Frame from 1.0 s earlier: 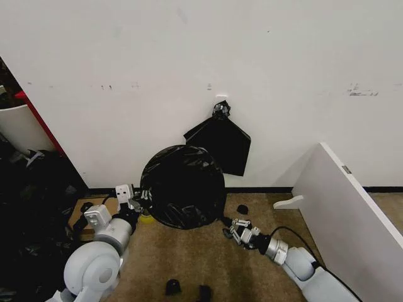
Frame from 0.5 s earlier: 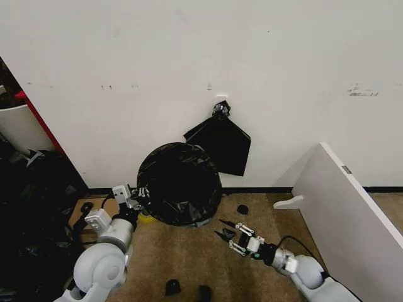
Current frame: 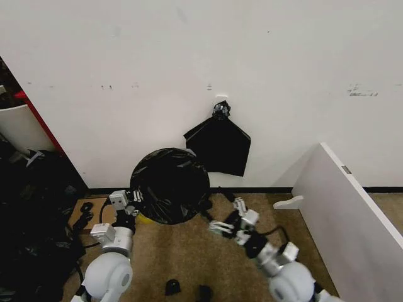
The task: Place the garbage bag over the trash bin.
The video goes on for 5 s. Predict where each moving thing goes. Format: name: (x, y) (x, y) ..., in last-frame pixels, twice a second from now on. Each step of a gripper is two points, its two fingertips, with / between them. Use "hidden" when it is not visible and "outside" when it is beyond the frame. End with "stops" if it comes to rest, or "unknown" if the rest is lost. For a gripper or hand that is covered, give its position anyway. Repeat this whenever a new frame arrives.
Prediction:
white trash bin: (170, 186) (182, 191) (193, 201) (202, 208) (212, 214) (209, 213) (208, 210) (209, 206) (208, 206) (195, 206) (192, 225)
black garbage bag: (171, 186) (182, 192) (193, 202) (202, 210) (213, 218) (209, 218) (208, 215) (209, 213) (208, 213) (195, 208) (193, 227)
robot's left gripper: (138, 178)/(138, 178) (150, 181)/(151, 181) (163, 190)/(164, 190) (173, 195)/(173, 195) (186, 202)/(186, 202) (180, 197)/(180, 197) (180, 195)/(181, 195) (180, 192)/(180, 192) (179, 192)/(179, 192) (164, 191)/(164, 191) (159, 214)/(159, 214)
robot's right gripper: (216, 189)/(196, 205) (189, 188)/(177, 191) (198, 184)/(198, 184) (206, 185)/(206, 185) (218, 187)/(218, 187) (213, 195)/(213, 195) (207, 210)/(207, 210) (208, 204)/(208, 204) (216, 194)/(216, 194) (199, 195)/(191, 198) (212, 165)/(189, 178)

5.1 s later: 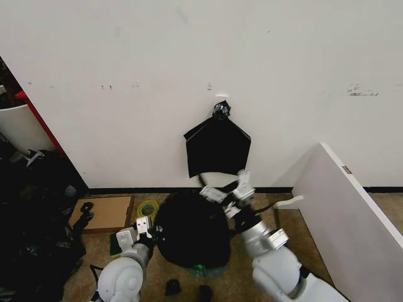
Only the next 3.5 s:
white trash bin: (192, 230) (194, 237) (195, 244) stops
black garbage bag: (193, 232) (194, 239) (196, 246) stops
robot's left gripper: (162, 221)/(162, 221) (167, 237)/(167, 237) (157, 243)/(170, 238) (112, 205)/(140, 197) (76, 192)/(108, 188) (84, 194)/(113, 187) (90, 193)/(119, 187) (109, 190)/(137, 188)
robot's right gripper: (226, 156)/(199, 168) (240, 167)/(210, 179) (235, 174)/(205, 187) (263, 213)/(237, 212) (267, 240)/(242, 243) (251, 246)/(228, 249) (265, 213)/(238, 215) (283, 178)/(252, 181)

